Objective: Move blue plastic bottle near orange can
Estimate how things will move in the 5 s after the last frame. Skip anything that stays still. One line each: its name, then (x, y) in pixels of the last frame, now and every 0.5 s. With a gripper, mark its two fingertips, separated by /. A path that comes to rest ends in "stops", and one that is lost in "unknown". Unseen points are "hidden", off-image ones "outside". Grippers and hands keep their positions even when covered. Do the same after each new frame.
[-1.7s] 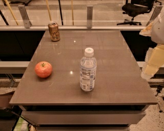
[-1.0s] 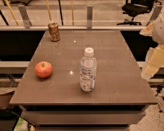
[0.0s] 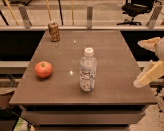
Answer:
robot gripper: (135, 84)/(138, 43) (127, 86)/(130, 47) (119, 86)/(123, 50) (112, 85)/(116, 51) (105, 83)/(109, 52) (97, 85)/(108, 54) (89, 85)/(102, 56) (85, 82)/(95, 58) (85, 76)/(91, 62) (84, 77)/(90, 62) (84, 77)/(90, 62)

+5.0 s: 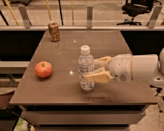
clear plastic water bottle: (86, 68) (86, 62) (84, 52) (84, 41) (83, 37) (83, 34) (84, 27) (82, 21) (79, 19) (77, 19) (75, 19)
robot gripper: (84, 77)/(90, 62) (82, 70)/(90, 57) (80, 60)/(88, 47) (79, 49)/(87, 38) (79, 45)/(87, 34) (79, 43)/(87, 32) (79, 36)/(86, 25) (77, 28)/(84, 19) (75, 25)/(81, 17) (73, 23)/(79, 16) (71, 23)/(77, 16)

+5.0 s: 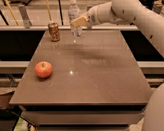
clear plastic water bottle: (75, 19) (74, 19) (73, 20) (71, 21) (70, 24) (69, 26) stops
robot gripper: (71, 23)/(77, 16) (70, 24)/(76, 17) (69, 24)/(75, 18) (68, 25)/(74, 19) (66, 28)/(72, 21) (65, 30)/(71, 24) (65, 31)/(70, 25) (64, 31)/(70, 25) (63, 31)/(69, 25) (63, 31)/(69, 25) (62, 33)/(69, 23)

